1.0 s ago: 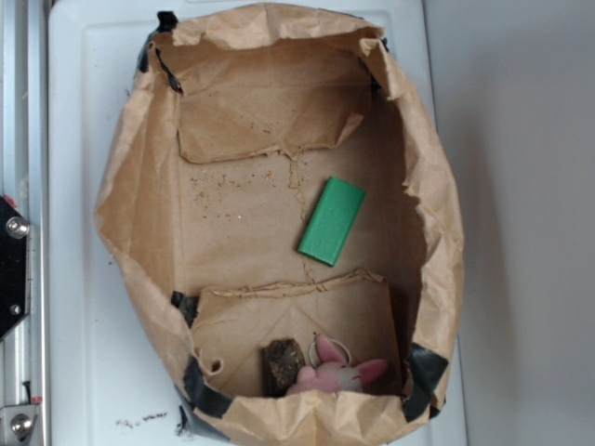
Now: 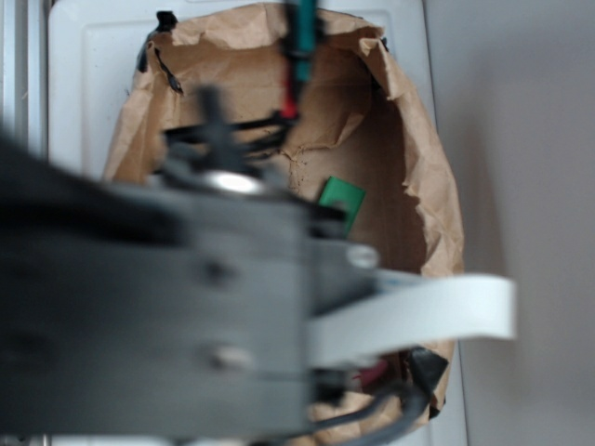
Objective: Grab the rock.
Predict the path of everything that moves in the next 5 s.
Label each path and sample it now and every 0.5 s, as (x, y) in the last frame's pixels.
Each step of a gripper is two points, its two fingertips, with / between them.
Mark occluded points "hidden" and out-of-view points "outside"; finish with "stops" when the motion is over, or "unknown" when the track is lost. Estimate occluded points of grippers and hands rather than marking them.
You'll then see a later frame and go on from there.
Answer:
black robot gripper: (158, 311)/(242, 232) (274, 289)/(356, 217) (273, 276)/(353, 208) (272, 263)/(349, 199) (258, 265)/(330, 205) (243, 260)/(314, 204) (244, 271)/(315, 216) (230, 282)/(302, 228) (234, 290)/(307, 236) (244, 308)/(317, 264) (245, 340)/(322, 300)

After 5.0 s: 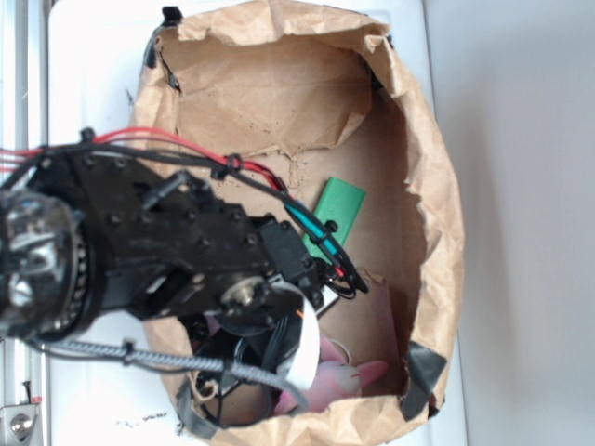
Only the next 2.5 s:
black robot gripper: (245, 340)/(322, 300) (256, 360)/(331, 325) (274, 372)/(342, 340) (263, 370)/(308, 349) (255, 363)/(294, 345) (277, 331)/(322, 312)

